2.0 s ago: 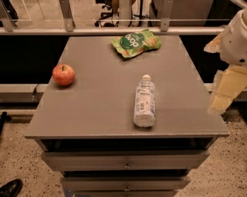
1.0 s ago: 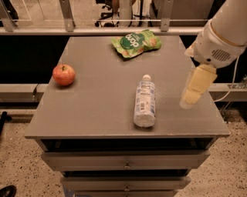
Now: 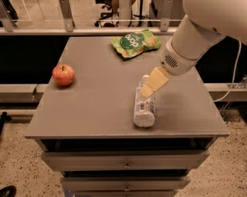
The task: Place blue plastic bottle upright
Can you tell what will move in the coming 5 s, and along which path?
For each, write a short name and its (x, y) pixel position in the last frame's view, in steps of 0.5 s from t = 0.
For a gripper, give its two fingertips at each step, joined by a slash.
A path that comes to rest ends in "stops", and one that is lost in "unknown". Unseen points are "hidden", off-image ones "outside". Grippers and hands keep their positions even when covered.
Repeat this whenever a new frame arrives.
clear plastic bottle with blue label: (145, 102) (145, 102) (145, 102) (145, 101) (144, 98) (144, 89) (141, 68) (142, 58) (142, 55) (140, 52) (138, 43)
robot gripper with yellow fingers: (142, 97)/(167, 63) (134, 99)/(164, 72) (127, 100)/(161, 80) (123, 100)/(158, 85) (127, 95)/(153, 83) (128, 85)/(147, 75) (122, 65)/(135, 54) (124, 54)/(133, 41) (124, 51)/(132, 37) (123, 48)/(131, 34) (121, 40)/(130, 25)

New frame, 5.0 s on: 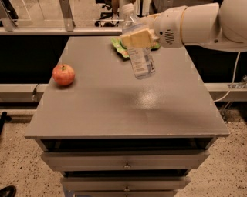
clear plastic bottle with blue label: (138, 43) (140, 40) (140, 44) (140, 49) (143, 54) (146, 58) (148, 62) (150, 65) (151, 67) (152, 69) (153, 69)
robot gripper with yellow fingers: (121, 40)/(130, 25) (125, 39)/(135, 20) (125, 43)/(137, 24) (126, 48)/(138, 28) (131, 54)/(141, 33) (134, 59)/(144, 37) (137, 63)/(146, 40) (139, 66)/(148, 43) (140, 68)/(149, 46) (141, 76)/(154, 44) (157, 80)/(176, 31)

